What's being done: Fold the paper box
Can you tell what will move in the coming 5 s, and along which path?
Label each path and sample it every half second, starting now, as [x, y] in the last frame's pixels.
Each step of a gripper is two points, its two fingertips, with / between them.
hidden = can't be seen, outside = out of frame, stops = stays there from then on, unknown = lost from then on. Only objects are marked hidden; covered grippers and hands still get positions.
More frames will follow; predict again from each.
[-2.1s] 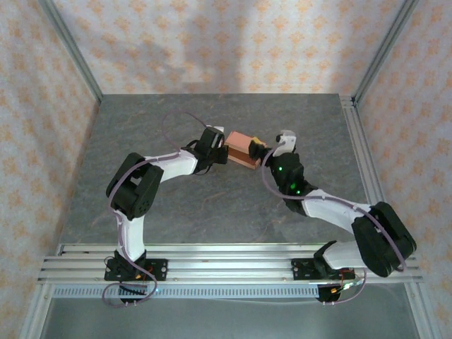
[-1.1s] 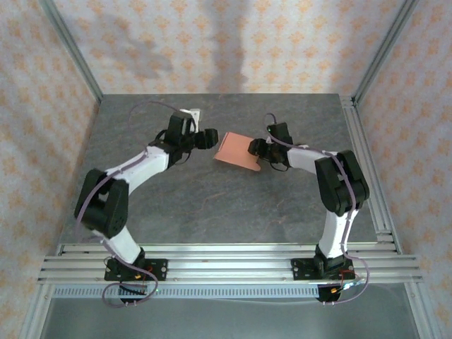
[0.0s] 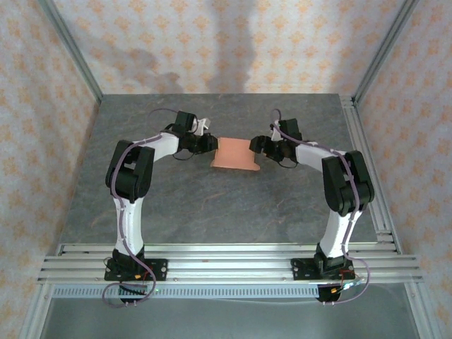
salmon pink paper box: [235, 153] [235, 153] [234, 151] [235, 146] [240, 142] [247, 138] [249, 142] [249, 151] [249, 153] [233, 162] [227, 168]
robot's left gripper: [216, 147]/[219, 146] [217, 147]/[217, 147] [216, 148]/[217, 147] [202, 147]/[214, 145] [214, 136]/[230, 153] [217, 133]/[229, 152] [224, 137]/[232, 153] [228, 147]/[231, 158] [229, 148]/[231, 158] [211, 163]/[213, 172] [206, 169]/[208, 178]
robot's right gripper: [251, 147]/[263, 152] [250, 147]/[262, 155] [246, 138]/[252, 145] [249, 135]/[253, 140] [261, 123]/[264, 129] [265, 124]/[267, 131] [269, 133]/[269, 141] [269, 144]/[270, 152] [270, 138]/[275, 158] [279, 143]/[297, 146] [254, 166]/[266, 152]

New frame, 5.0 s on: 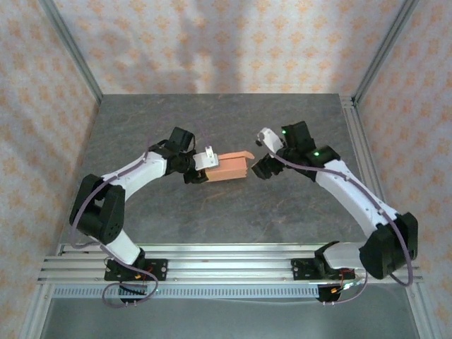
robot's left gripper: [206, 168]/[208, 177] [206, 174]/[208, 183] [206, 175]/[207, 183] [206, 174]/[208, 182] [208, 172]/[210, 180] [207, 171]/[210, 179] [207, 171]/[210, 179] [205, 160]/[214, 181] [193, 153]/[213, 169] [203, 157]/[211, 161] [207, 160]/[210, 161]
robot's right gripper: [255, 166]/[269, 151] [248, 161]/[252, 153] [250, 163]/[250, 163] [248, 159]/[248, 159] [249, 157]/[249, 157] [250, 159]/[251, 159] [249, 160]/[249, 160] [251, 160]/[251, 160] stops

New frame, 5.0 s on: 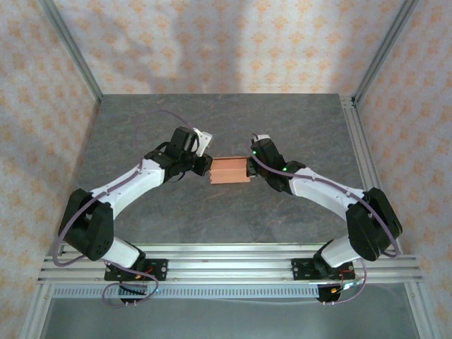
robot's left gripper: [207, 160]/[210, 161] [210, 159]/[211, 160] [211, 158]/[211, 158] [212, 158]/[212, 158] [212, 159]/[212, 159] [209, 164]/[215, 165] [203, 158]/[219, 159] [208, 164]/[216, 163] [208, 161]/[216, 160] [208, 162]/[217, 161] [195, 161]/[212, 157]
robot's right gripper: [253, 160]/[253, 160] [253, 160]/[253, 160] [254, 160]/[254, 160] [253, 160]/[253, 160] [253, 159]/[253, 159] [251, 162]/[251, 162] [249, 162]/[249, 162] [249, 162]/[250, 162] [237, 158]/[259, 154] [236, 146]/[253, 150] [237, 148]/[246, 150]

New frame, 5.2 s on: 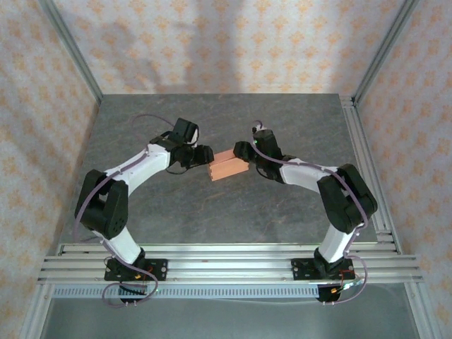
robot's left gripper: [200, 162]/[211, 159] [206, 162]/[210, 161] [207, 161]/[212, 160] [208, 160]/[212, 159] [209, 160]/[213, 159] [210, 159]/[213, 159] [210, 160]/[214, 159] [200, 163]/[216, 160] [211, 146]/[229, 156] [228, 150]/[235, 166] [229, 158]/[232, 169]
robot's right gripper: [237, 148]/[246, 150] [238, 148]/[246, 150] [233, 155]/[247, 157] [242, 154]/[251, 155] [249, 154]/[253, 155] [251, 153]/[256, 154] [254, 154]/[254, 154] [251, 152]/[268, 154] [258, 148]/[278, 150] [262, 157]/[283, 158] [265, 162]/[286, 163]

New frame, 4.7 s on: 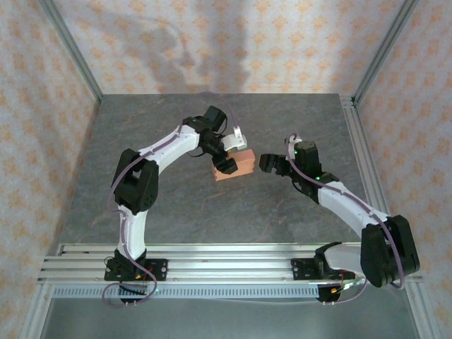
salmon pink paper box: [234, 165] [233, 163] [232, 158] [232, 140] [229, 134] [224, 140] [222, 149] [221, 153] stops
robot's left gripper: [230, 154]/[236, 169] [228, 160]/[230, 170] [226, 154]/[227, 163] [227, 135]/[227, 144] [228, 121]/[228, 141] [216, 128]/[219, 150] [213, 137]/[217, 160] [185, 129]/[204, 147] [142, 152]/[167, 155] [137, 159]/[162, 158] [137, 157]/[162, 156]
robot's right gripper: [263, 158]/[284, 160] [265, 162]/[286, 163] [265, 162]/[286, 163] [265, 160]/[286, 162] [266, 161]/[287, 162] [271, 158]/[293, 160] [271, 156]/[293, 158] [277, 150]/[299, 153] [307, 151]/[331, 158] [304, 156]/[327, 161] [304, 155]/[328, 160]

